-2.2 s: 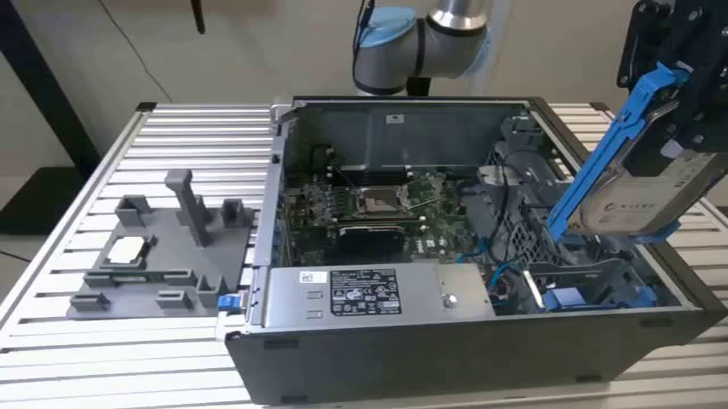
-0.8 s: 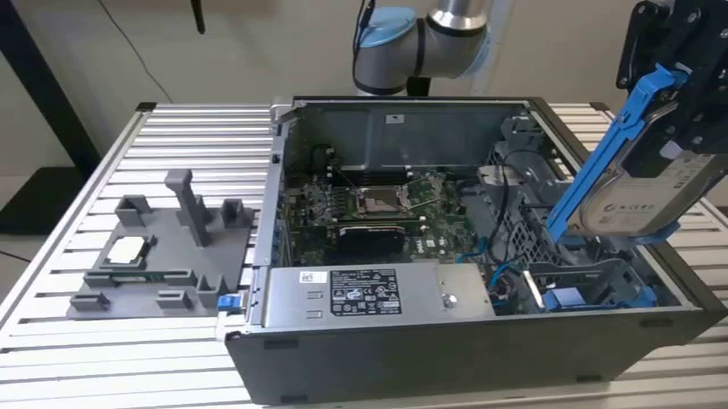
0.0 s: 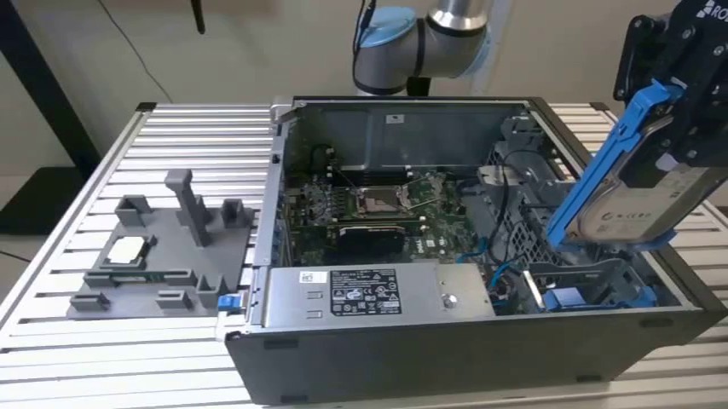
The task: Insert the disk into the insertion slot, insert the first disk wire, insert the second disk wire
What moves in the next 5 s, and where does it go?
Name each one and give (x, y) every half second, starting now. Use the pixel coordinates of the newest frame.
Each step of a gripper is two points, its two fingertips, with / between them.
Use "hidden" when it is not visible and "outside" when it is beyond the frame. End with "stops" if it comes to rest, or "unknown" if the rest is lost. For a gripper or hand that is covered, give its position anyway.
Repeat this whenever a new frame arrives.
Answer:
hard disk in blue caddy: (650, 180) (648, 189) (645, 200) (640, 207) (635, 214) (631, 221) (626, 227) (622, 229) (619, 230) stops
gripper: (618, 164)/(636, 183) (618, 174)/(636, 193) (617, 185)/(634, 205) (613, 193)/(630, 213) (609, 201)/(625, 221) (605, 208)/(621, 228) (603, 214)/(618, 234) (600, 218)/(615, 238) (597, 220)/(612, 239) stops

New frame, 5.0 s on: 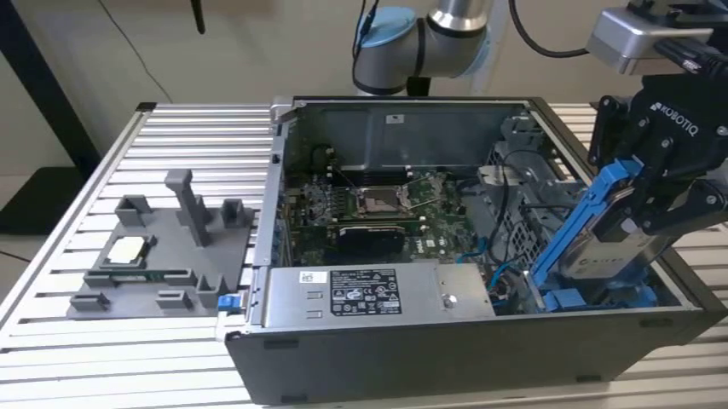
hard disk in blue caddy: (615, 229) (613, 232) (611, 236) (609, 240) (600, 254) (589, 269) (579, 285) stops
gripper: (593, 218)/(608, 238) (593, 221)/(607, 240) (590, 225)/(604, 244) (587, 229)/(600, 248) (584, 231)/(599, 253) (584, 223)/(606, 253) (589, 212)/(611, 243) (587, 208)/(608, 238) stops

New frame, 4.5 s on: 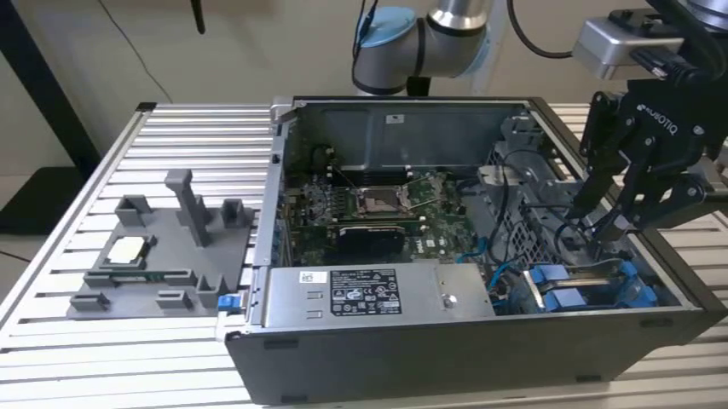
gripper: (583, 206)/(603, 236) (583, 207)/(603, 236) (579, 201)/(597, 231) (577, 201)/(594, 231) (576, 203)/(593, 232) (573, 201)/(588, 229) (572, 200)/(583, 222) stops

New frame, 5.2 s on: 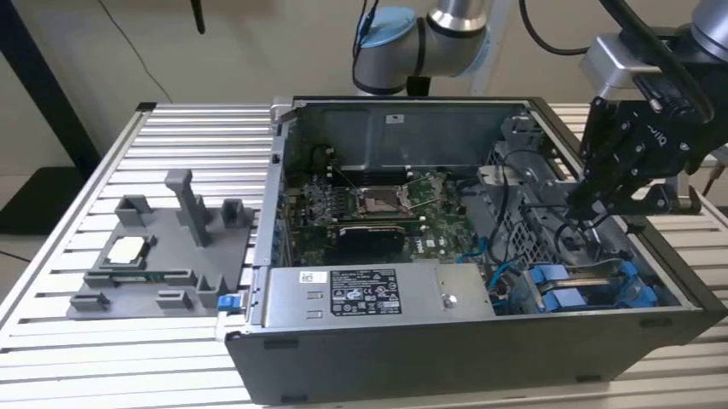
black disk wire: (562, 209) (562, 211) (563, 213) (563, 216) (564, 218) (566, 219) (568, 220) (571, 220) stops
gripper: (575, 202)/(582, 217) (577, 206)/(580, 213) (579, 211)/(583, 219) (583, 219)/(587, 227) (584, 224)/(589, 231) (587, 227)/(591, 235) (590, 230)/(595, 238) (595, 233)/(600, 240) (601, 234)/(607, 241) (605, 237)/(610, 244) (603, 240)/(609, 247)

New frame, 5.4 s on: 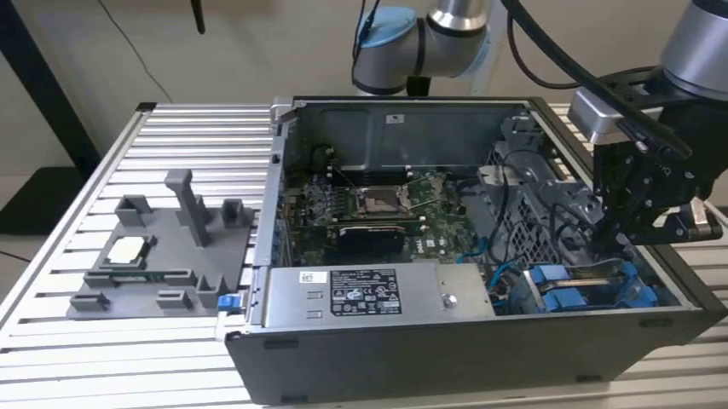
gripper: (603, 241)/(608, 249) (603, 241)/(608, 249) (603, 242)/(608, 249) (603, 242)/(608, 249) (603, 243)/(608, 251) (603, 245)/(609, 253) (604, 248)/(610, 256) (605, 252)/(610, 260) stops

